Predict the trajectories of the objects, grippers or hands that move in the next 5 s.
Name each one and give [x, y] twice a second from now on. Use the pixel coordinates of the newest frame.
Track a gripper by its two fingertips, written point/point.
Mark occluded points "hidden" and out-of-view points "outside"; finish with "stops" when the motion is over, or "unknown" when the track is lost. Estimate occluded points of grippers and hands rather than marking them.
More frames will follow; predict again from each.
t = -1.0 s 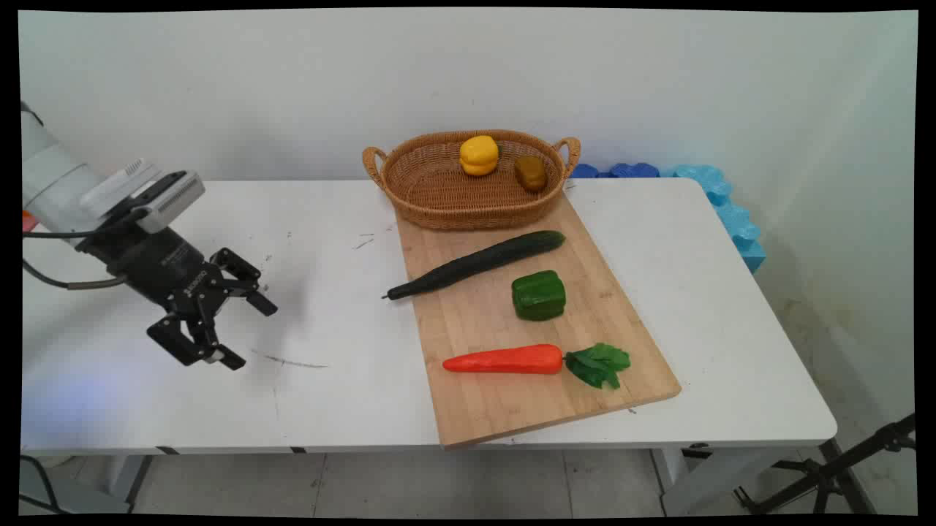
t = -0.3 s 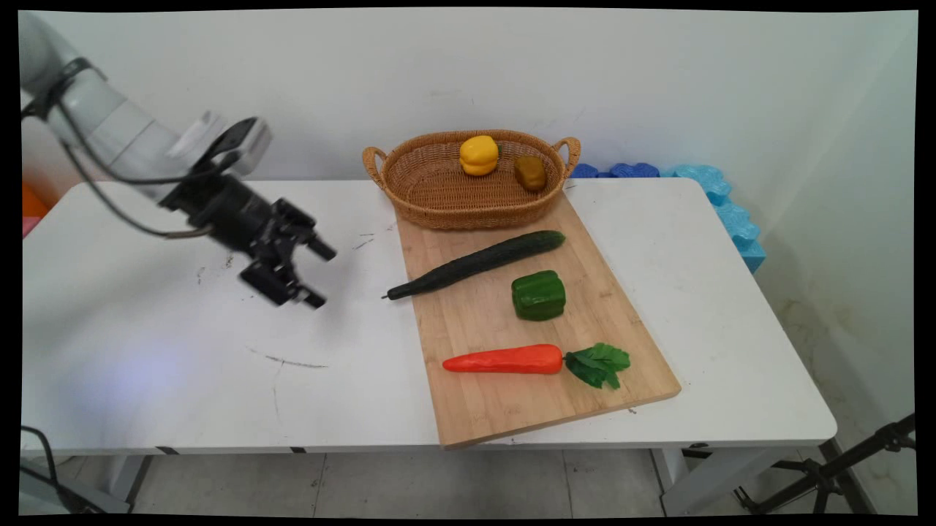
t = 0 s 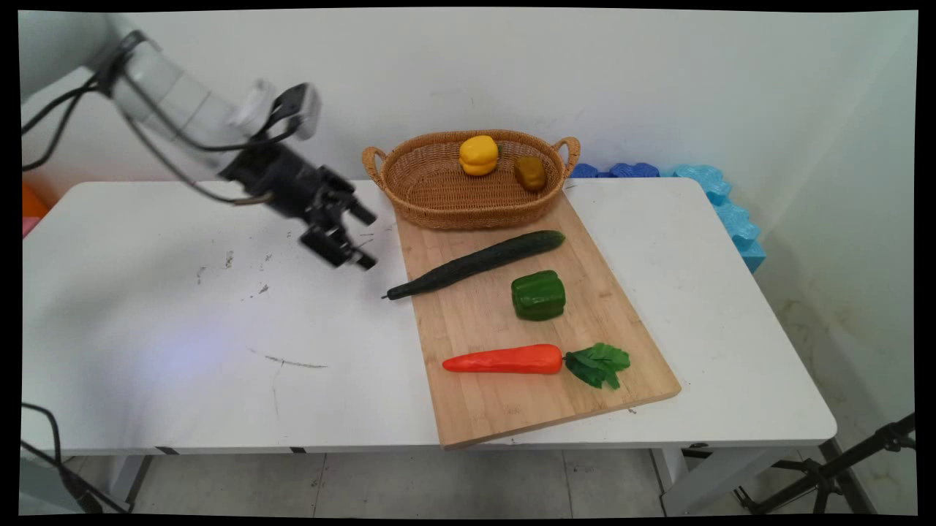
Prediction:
brown potato: [531, 174] [531, 174] [531, 174] [531, 174] [531, 174] [531, 174] [531, 172] [520, 174] [514, 167] [508, 156] [500, 155]
black two-finger gripper: [371, 221]/[370, 264] [426, 164]/[434, 205] [462, 129]/[474, 168] [487, 124]/[495, 163] [508, 131]/[511, 171] [522, 144]/[523, 182] [534, 155]/[531, 191] [537, 162]/[535, 187] [532, 156]/[531, 179] [523, 145]/[525, 169] [516, 142]/[524, 167]

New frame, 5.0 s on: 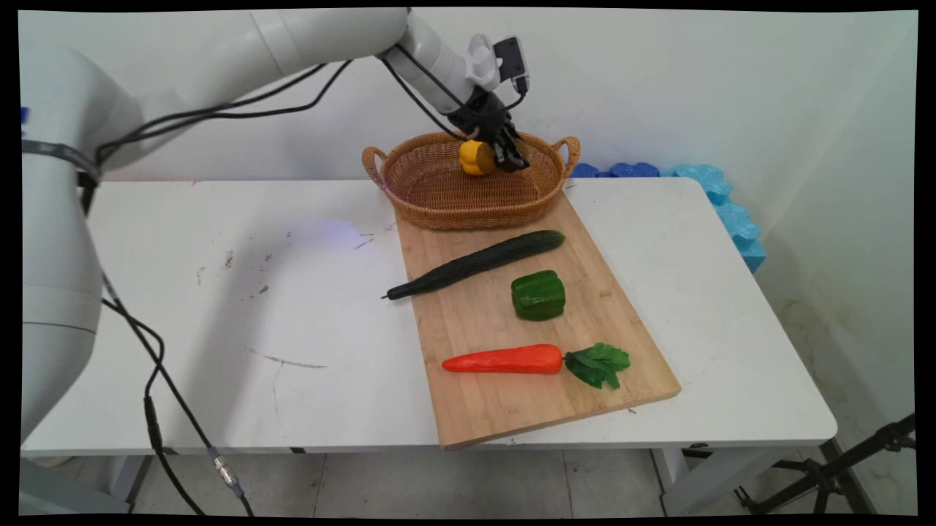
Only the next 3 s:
brown potato: [500, 155] [491, 169] [473, 205] [459, 244] [451, 277] [453, 299] [458, 317]
black two-finger gripper: [516, 142]/[524, 167] [509, 153]/[518, 180] [492, 187]/[504, 214] [474, 222]/[485, 251] [470, 256]/[481, 285] [470, 278]/[480, 305] [472, 292]/[481, 319]

